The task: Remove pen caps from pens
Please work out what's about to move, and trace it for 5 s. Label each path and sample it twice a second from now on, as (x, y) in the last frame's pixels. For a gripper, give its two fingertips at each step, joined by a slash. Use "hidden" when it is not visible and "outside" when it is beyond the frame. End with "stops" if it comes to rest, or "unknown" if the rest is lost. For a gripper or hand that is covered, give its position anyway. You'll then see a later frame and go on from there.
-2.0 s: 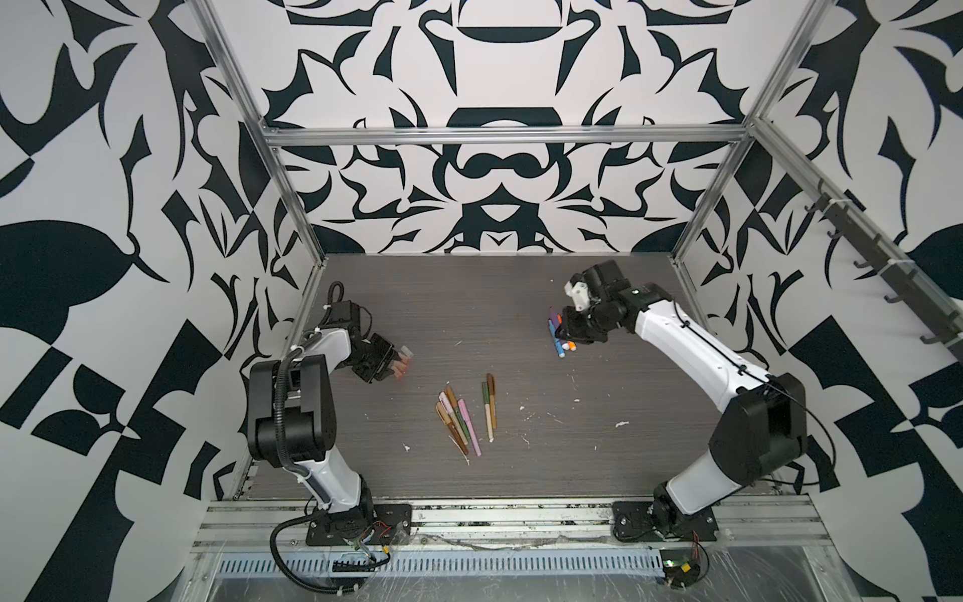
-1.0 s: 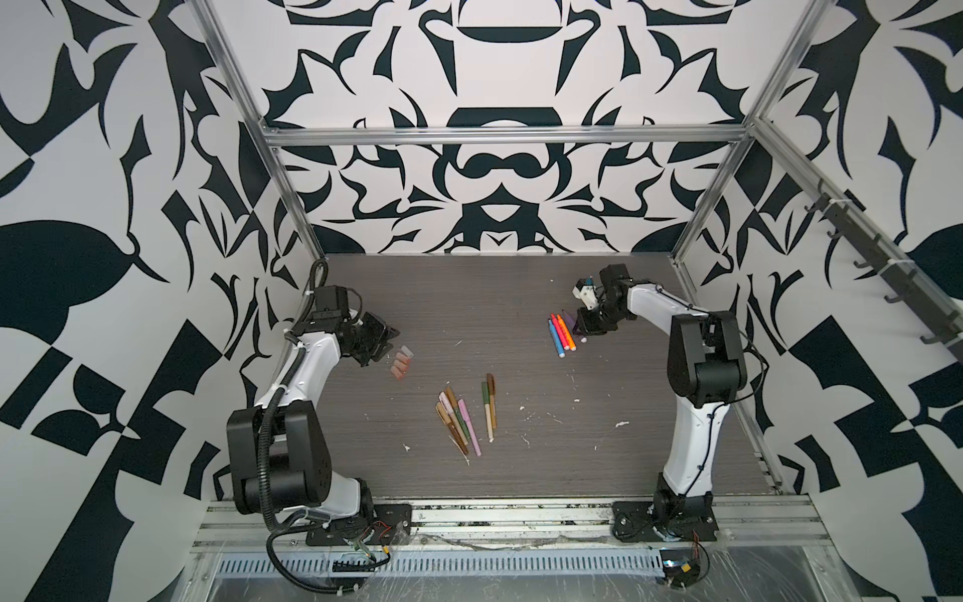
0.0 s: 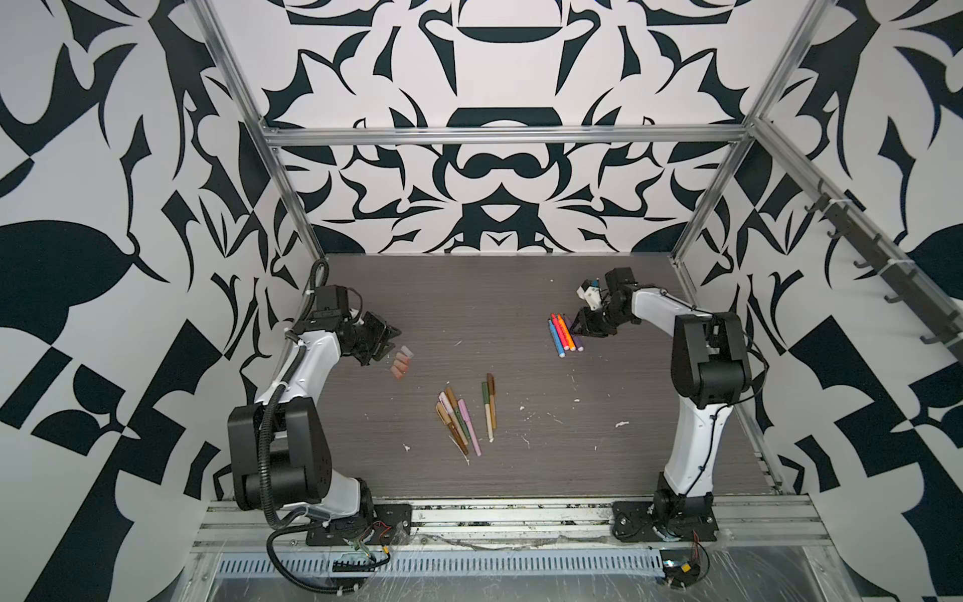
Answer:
brown pen body: (494, 406) (494, 406) hidden hidden hidden hidden hidden (513, 361) (497, 362) stops
brown pen cap: (491, 384) (491, 384) hidden hidden hidden hidden hidden (505, 343) (487, 344) stops
left gripper: (400, 333)/(393, 348) (403, 333)/(396, 348) (414, 331)/(407, 345) (420, 331)/(412, 345) (421, 333)/(412, 346) (421, 333)/(412, 346) (436, 331)/(426, 346) (453, 329)/(443, 346) (480, 328)/(470, 344) (487, 336)/(479, 349) (486, 337)/(479, 346)
right gripper: (570, 331)/(579, 334) (537, 333)/(546, 342) (500, 405)/(510, 411) (491, 420)/(501, 421) (489, 420)/(500, 420) (491, 420)/(498, 420) (505, 393)/(512, 393) (513, 372)/(520, 372) (498, 372)/(504, 372) (494, 364)/(500, 364) (491, 364)/(497, 364)

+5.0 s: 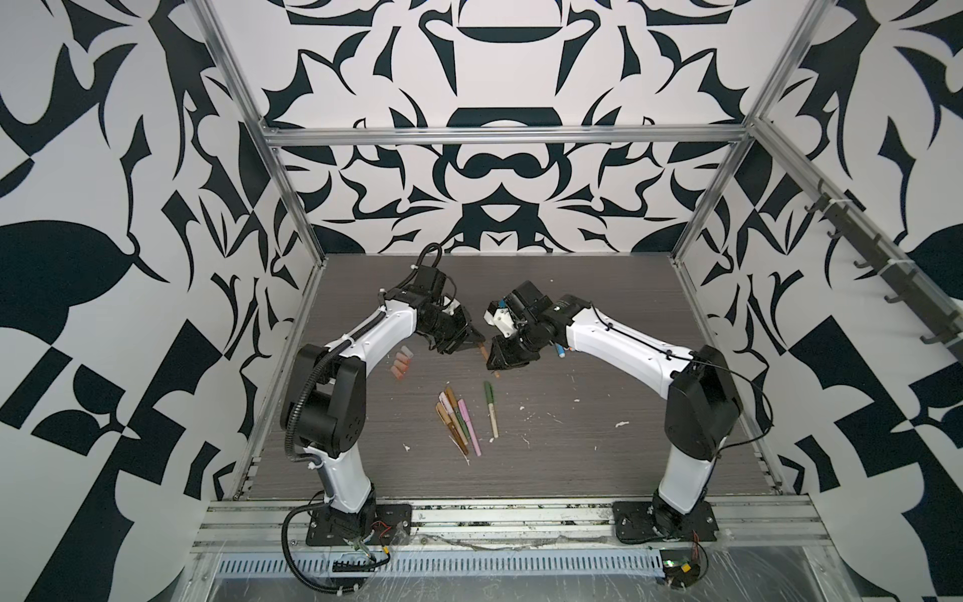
brown pen body: (492, 357) (491, 357) (488, 354) (479, 381) (487, 376) (498, 366) (505, 361) (529, 347) (565, 329) (569, 328) hidden
brown pen cap: (481, 340) (480, 339) (476, 336) (444, 303) (418, 340) (394, 385) (397, 378) (409, 354) (431, 333) (430, 345) (430, 345)
left gripper: (486, 337)/(479, 346) (483, 337)/(479, 342) (479, 335)/(475, 339) (450, 299)/(445, 306) (423, 337)/(418, 343) (397, 384)/(393, 390) (400, 376)/(395, 382) (411, 351)/(406, 356) (435, 331)/(428, 334) (435, 342)/(427, 345) (442, 321)/(427, 329)
right gripper: (491, 364)/(497, 364) (487, 363)/(495, 363) (485, 364)/(493, 363) (478, 393)/(486, 392) (489, 390)/(497, 388) (498, 378)/(506, 376) (505, 374)/(512, 372) (528, 361)/(535, 360) (564, 345)/(572, 343) (568, 346)/(575, 344) (550, 342)/(558, 340)

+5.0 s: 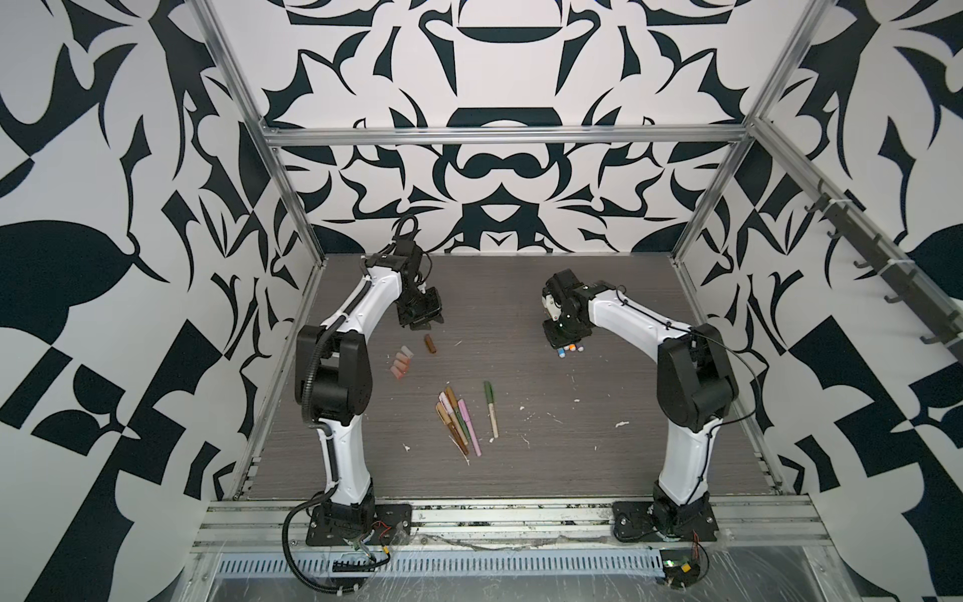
beige pen body: (492, 415) (492, 415) (492, 415) (492, 415) (492, 415) (492, 415) (492, 415) (492, 415) (498, 408) (526, 363) (525, 377)
green pen cap: (489, 393) (489, 393) (489, 393) (489, 393) (489, 393) (489, 393) hidden hidden hidden (519, 343) (514, 358)
left gripper: (442, 321)/(427, 328) (442, 330)/(427, 338) (444, 331)/(429, 339) (447, 333)/(432, 340) (444, 337)/(430, 346) (442, 340)/(429, 349) (442, 342)/(429, 351) (442, 343)/(429, 352) (450, 347)/(437, 356) (485, 340)/(474, 354) (499, 333)/(487, 347)
right gripper: (551, 342)/(558, 340) (547, 340)/(554, 339) (543, 340)/(555, 340) (524, 354)/(536, 360) (497, 372)/(508, 386) (485, 402)/(498, 412) (487, 414)/(499, 419) (489, 426)/(499, 426) (497, 422)/(504, 420) (528, 377)/(534, 375) (529, 392)/(535, 389)

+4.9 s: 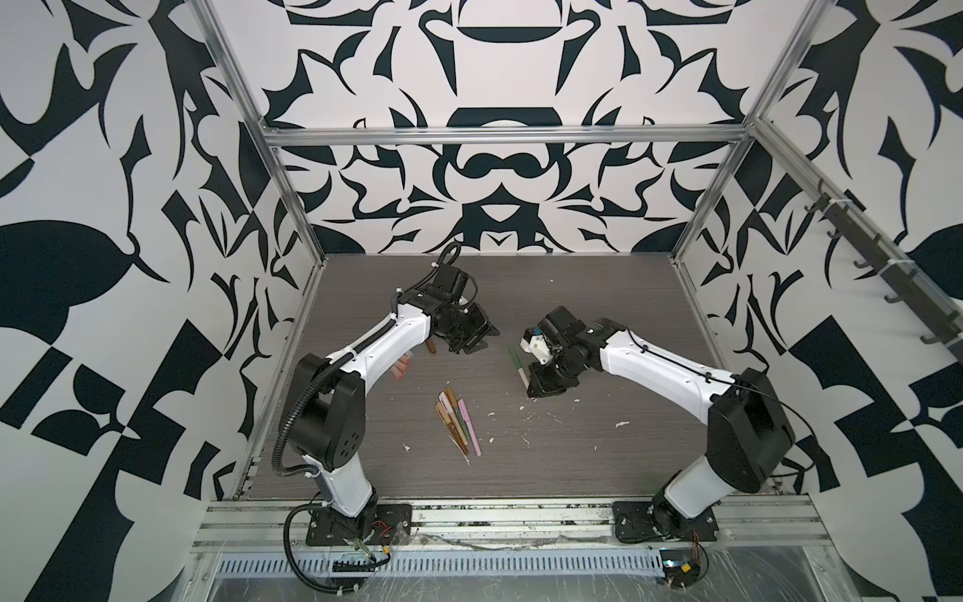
beige pen body: (525, 378) (523, 374) (521, 370) (521, 369) (522, 366) (524, 363) (513, 352) (503, 340) (518, 380) stops
green pen cap: (515, 358) (512, 354) (509, 350) (510, 348) (512, 345) (513, 342) (501, 331) (488, 318) (434, 278) (414, 311) (420, 333)
left gripper: (498, 333)/(486, 346) (505, 336)/(493, 349) (512, 339)/(500, 352) (513, 341)/(504, 350) (514, 340)/(507, 346) (515, 337)/(509, 342) (502, 326)/(496, 330) (490, 313)/(484, 317) (437, 272)/(431, 277) (418, 306)/(411, 311) (423, 328)/(415, 332)
right gripper: (530, 393)/(536, 390) (527, 386)/(533, 384) (524, 379)/(530, 377) (524, 380)/(530, 378) (524, 377)/(531, 375) (525, 375)/(531, 372) (515, 363)/(522, 362) (505, 350)/(511, 347) (519, 390)/(525, 387) stops

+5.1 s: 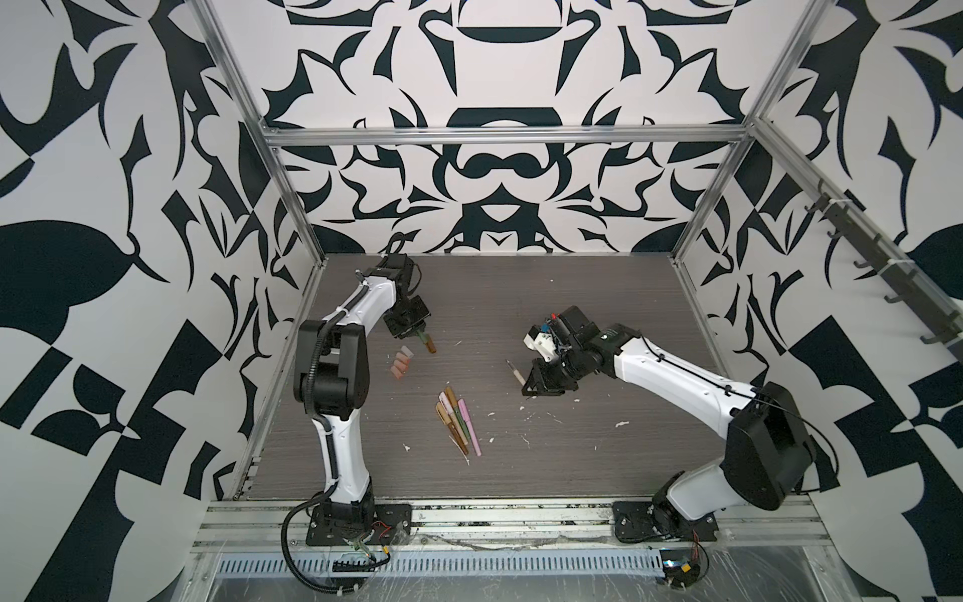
beige pen body: (522, 381) (524, 379) (528, 368) (540, 346) (547, 337) (545, 335) (530, 340) (509, 350) (493, 358) (508, 353) (530, 347)
left gripper: (424, 331)/(417, 334) (426, 337)/(416, 342) (429, 327)/(416, 334) (432, 315)/(419, 325) stops
right gripper: (524, 393)/(531, 390) (527, 391)/(533, 388) (531, 380)/(537, 377) (540, 354)/(546, 351) (544, 340)/(551, 339) (542, 341)/(551, 340) (539, 342)/(549, 342) (512, 349)/(523, 349) (475, 359)/(487, 359) (493, 354)/(504, 352) (509, 349)/(521, 349)

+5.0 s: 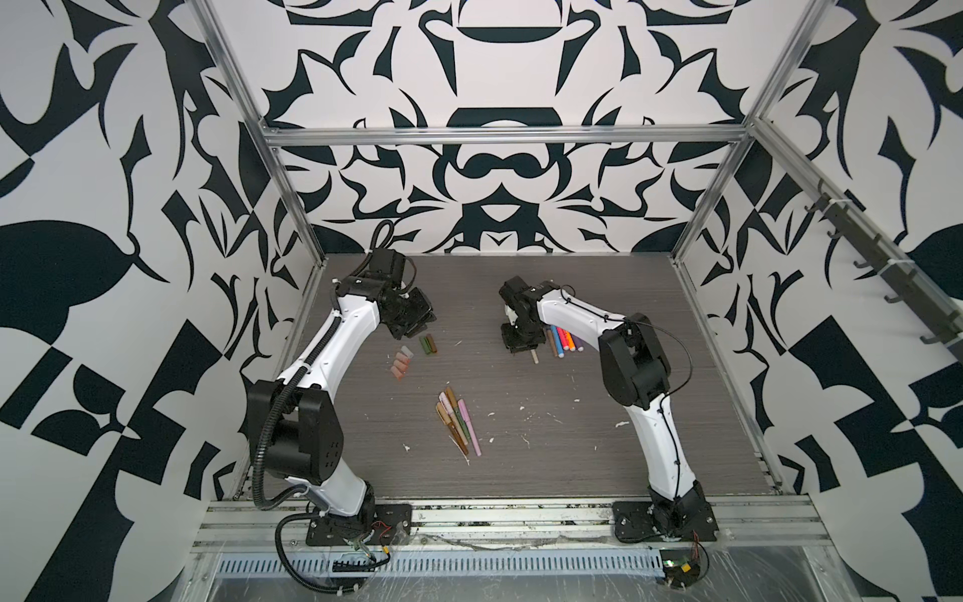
pink pen: (469, 427) (469, 427) (469, 427) hidden hidden hidden hidden hidden hidden (500, 380) (493, 379)
left gripper: (435, 319)/(423, 330) (437, 321)/(425, 331) (440, 327)/(428, 338) (443, 343)/(431, 355) (446, 359)/(434, 372) (448, 361)/(436, 375) (447, 362)/(435, 375) (451, 365)/(438, 379) (461, 359)/(448, 374) (472, 347)/(458, 362) (490, 345)/(475, 359)
right gripper: (510, 349)/(522, 349) (514, 354)/(526, 354) (498, 404)/(509, 408) (480, 440)/(491, 445) (467, 459)/(479, 462) (464, 459)/(477, 459) (469, 457)/(477, 456) (489, 444)/(497, 442) (506, 421)/(513, 419) (506, 410)/(514, 409) (499, 408)/(507, 407)

